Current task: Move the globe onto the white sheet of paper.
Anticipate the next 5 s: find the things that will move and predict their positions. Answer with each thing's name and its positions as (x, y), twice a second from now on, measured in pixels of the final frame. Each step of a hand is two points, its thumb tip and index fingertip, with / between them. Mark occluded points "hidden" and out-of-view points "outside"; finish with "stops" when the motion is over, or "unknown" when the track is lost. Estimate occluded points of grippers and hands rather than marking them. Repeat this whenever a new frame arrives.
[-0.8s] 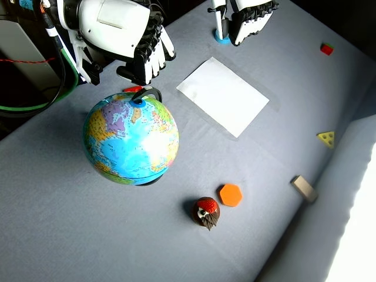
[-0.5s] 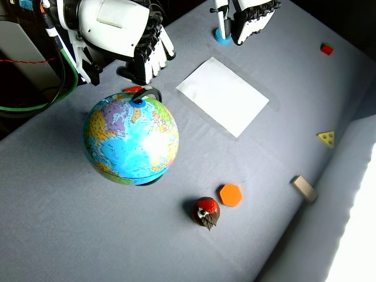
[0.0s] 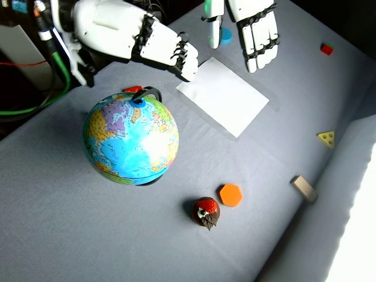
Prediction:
colorful globe on black stand: (131, 138) (131, 138) (131, 138) (131, 138) (131, 138) (134, 137) (139, 136) (155, 128) (188, 111) (211, 100) (220, 93)
left robot hand: (176, 52)/(194, 54) (130, 39)/(150, 36) (82, 54)/(107, 53) (74, 87)/(104, 87) (67, 120)/(102, 121) (73, 137)/(110, 142) (88, 144)/(124, 154) (108, 144)/(144, 155) (137, 131)/(172, 141) (159, 119)/(190, 129) (169, 111)/(198, 121)
right robot hand: (214, 48)/(252, 72) (199, 61)/(240, 82) (192, 57)/(237, 70) (188, 62)/(230, 75) (184, 66)/(224, 80) (181, 68)/(219, 82) (178, 67)/(217, 82) (176, 66)/(215, 82) (175, 66)/(214, 82) (175, 66)/(213, 80) (174, 65)/(211, 79)

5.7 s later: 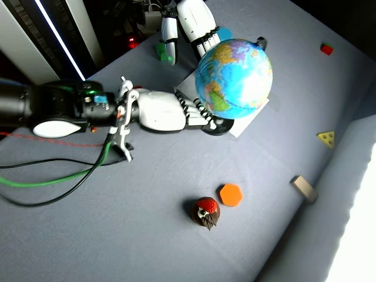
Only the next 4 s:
colorful globe on black stand: (233, 83) (238, 80) (243, 78) (243, 69) stops
left robot hand: (183, 100)/(208, 110) (189, 93)/(214, 104) (193, 88)/(219, 98) (193, 78)/(213, 86) (179, 86)/(201, 98) (154, 87)/(185, 113) (130, 78)/(160, 118) (122, 76)/(140, 114) (125, 81)/(132, 112)
right robot hand: (172, 65)/(210, 77) (170, 64)/(209, 78) (169, 64)/(209, 78) (166, 63)/(206, 76) (160, 61)/(199, 78) (146, 56)/(187, 76) (140, 59)/(184, 80) (144, 59)/(181, 74) (148, 57)/(176, 65)

